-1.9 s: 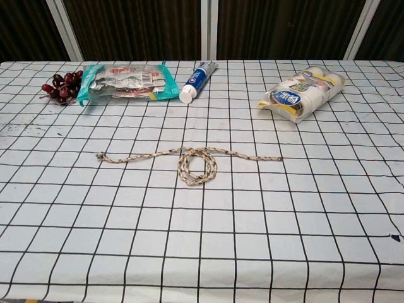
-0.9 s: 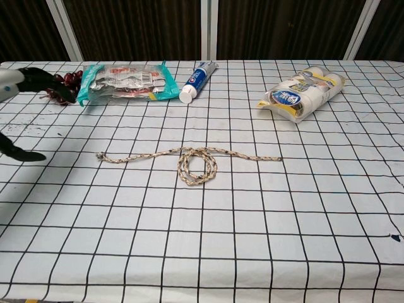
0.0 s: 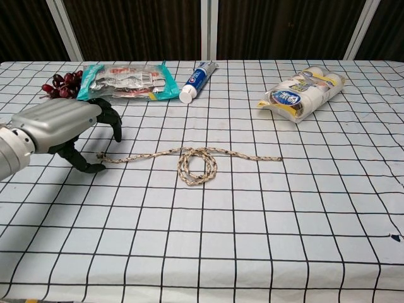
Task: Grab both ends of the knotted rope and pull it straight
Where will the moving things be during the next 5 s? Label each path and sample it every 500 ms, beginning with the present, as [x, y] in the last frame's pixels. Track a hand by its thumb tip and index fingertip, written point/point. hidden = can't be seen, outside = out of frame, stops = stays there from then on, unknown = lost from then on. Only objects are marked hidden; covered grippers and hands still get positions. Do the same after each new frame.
left robot hand: [105, 167]/[119, 141] [104, 167]/[113, 150] [105, 165]/[108, 156] [105, 161]/[107, 155] [106, 161]/[106, 156] [105, 159]/[104, 154] [105, 157]/[103, 153] [103, 155]/[101, 151] [99, 154]/[97, 150] [96, 154]/[94, 150] [95, 153]/[93, 150]
right robot hand: outside outside outside outside outside outside outside [390, 125]/[367, 66] [328, 140]/[306, 92] [304, 144]/[285, 106] [283, 150]/[264, 116]

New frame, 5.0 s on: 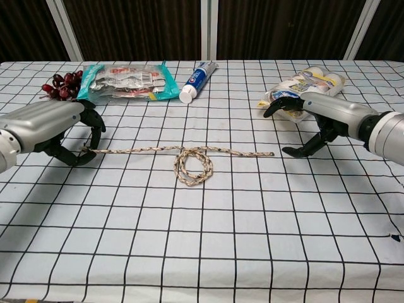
beige braided rope: [184, 160] [184, 159] [183, 159] [182, 159] [181, 159] [181, 159] [180, 159] [180, 159] [179, 157] [180, 153] [190, 154]
left robot hand: [95, 153]/[93, 150] [94, 152]/[92, 148] [93, 151]/[91, 147] [92, 152]/[89, 148] [91, 153]/[88, 149] [90, 152]/[87, 148] [89, 153]/[86, 149] [87, 154]/[85, 150] [83, 150]/[80, 146] [67, 131]/[63, 127] [36, 115]/[33, 110]
right robot hand: [283, 150]/[264, 116] [268, 156]/[251, 127] [260, 159]/[246, 138] [259, 160]/[249, 147] [259, 158]/[254, 150] [260, 153]/[256, 148] [259, 154]/[256, 149] [260, 154]/[258, 151] [265, 149]/[264, 146] [290, 139]/[289, 135] [354, 143]/[352, 139]

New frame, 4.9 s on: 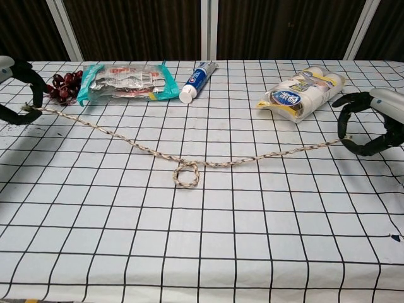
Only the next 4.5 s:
beige braided rope: [187, 154] [202, 151] [207, 153] [208, 156] [209, 161] [210, 164] stops
left robot hand: [40, 112]/[37, 107] [20, 126]/[16, 121] [18, 131]/[14, 126] [18, 137]/[14, 132] [20, 142]/[17, 137] [23, 142]/[19, 138] [22, 144]/[17, 139] [14, 140]/[18, 122] outside outside
right robot hand: [343, 141]/[342, 137] [397, 151]/[396, 148] outside outside outside outside outside outside outside outside

